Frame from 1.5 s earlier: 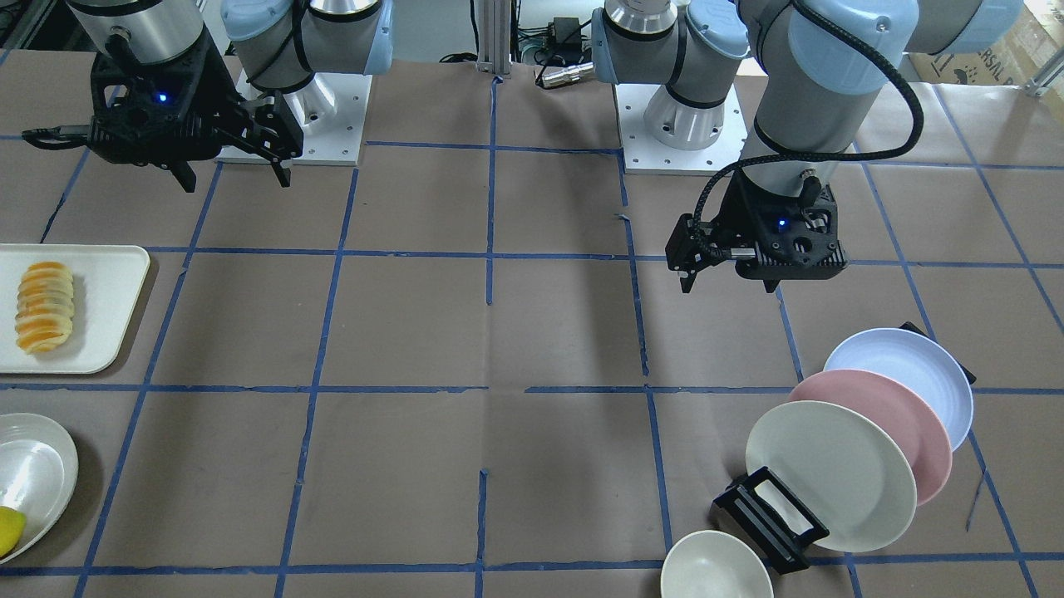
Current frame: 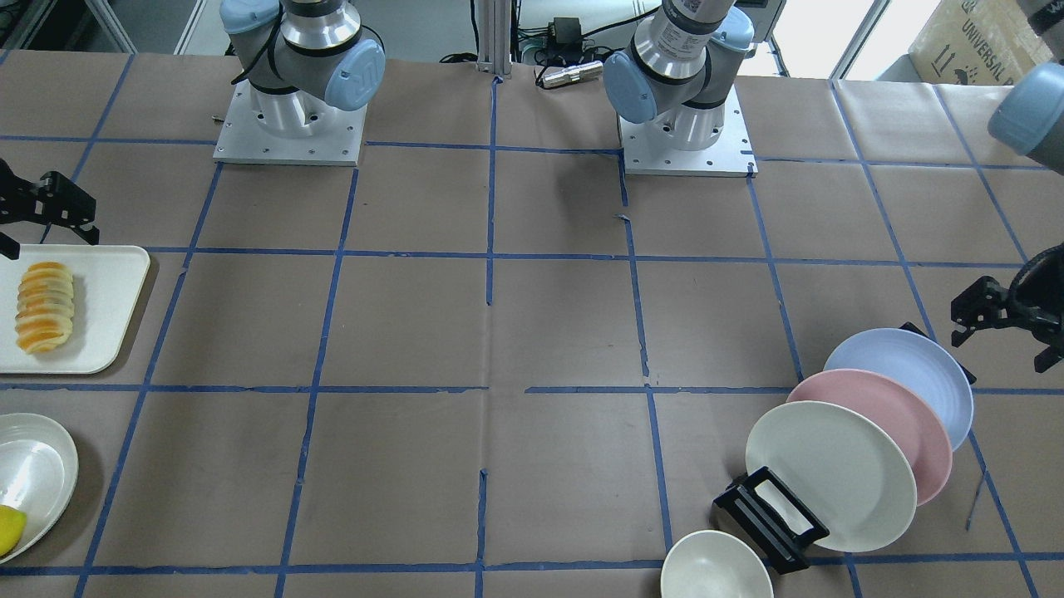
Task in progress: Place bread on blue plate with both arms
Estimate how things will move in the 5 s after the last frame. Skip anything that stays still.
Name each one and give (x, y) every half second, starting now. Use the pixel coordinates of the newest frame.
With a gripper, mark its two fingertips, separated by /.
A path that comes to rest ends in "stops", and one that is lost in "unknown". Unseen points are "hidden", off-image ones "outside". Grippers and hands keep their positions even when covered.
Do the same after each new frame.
striped bread loaf: (45, 307) (45, 307) (45, 307) (49, 307) (34, 308) (38, 289) (95, 249) (153, 210) (193, 197) (231, 187) (272, 189)
blue plate: (898, 392) (898, 392) (898, 392) (898, 392) (908, 394) (915, 374) (911, 316) (908, 258) (779, 283) (638, 316) (521, 346)
robot's left gripper: (1042, 384)/(967, 359) (1030, 443)/(961, 413) (994, 455)/(934, 424) (970, 451)/(925, 428) (978, 435)/(967, 430) (995, 415)/(991, 414) (1014, 362)/(1010, 360) (968, 276)/(965, 275) (801, 306)/(797, 305) (662, 329)/(659, 329) (586, 347)/(584, 347)
robot's right gripper: (82, 250)/(17, 263) (61, 281)/(14, 293) (66, 284)/(25, 296) (66, 288)/(42, 295) (47, 295)/(43, 296) (16, 280)/(10, 282) (79, 237)/(72, 238) (188, 176)/(181, 177) (249, 154)/(243, 155) (270, 150)/(263, 150) (275, 159)/(269, 159)

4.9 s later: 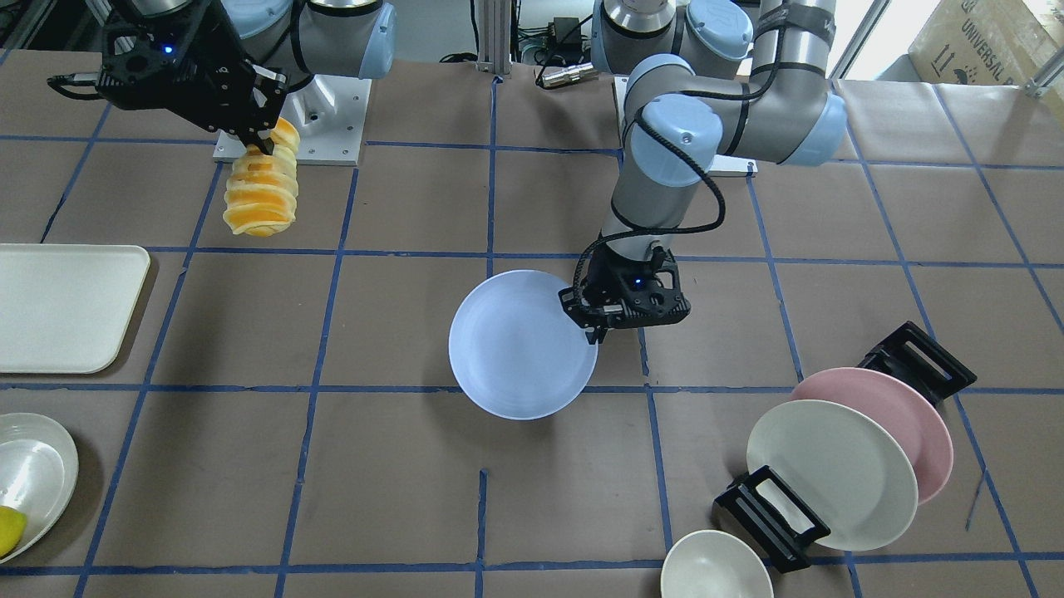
striped bread loaf: (263, 179) (315, 232) (367, 284) (419, 332) (469, 369) (498, 391) (491, 390) stops
blue plate: (522, 344) (514, 354) (506, 365) (500, 372) stops
robot's left gripper: (597, 338)/(594, 338) (564, 368)/(548, 371) (632, 391)/(571, 394) (755, 364)/(685, 370) (861, 308)/(794, 327) (852, 294)/(784, 313) (844, 276)/(776, 294) (842, 285)/(771, 299) (823, 286)/(755, 298) stops
robot's right gripper: (271, 157)/(265, 158) (302, 167)/(295, 167) (354, 234)/(348, 235) (423, 305)/(418, 306) (490, 349)/(484, 349) (497, 359)/(491, 360) (503, 360)/(477, 363) (511, 356)/(448, 362) (442, 362)/(371, 361) (348, 307)/(268, 306) (323, 201)/(243, 201)

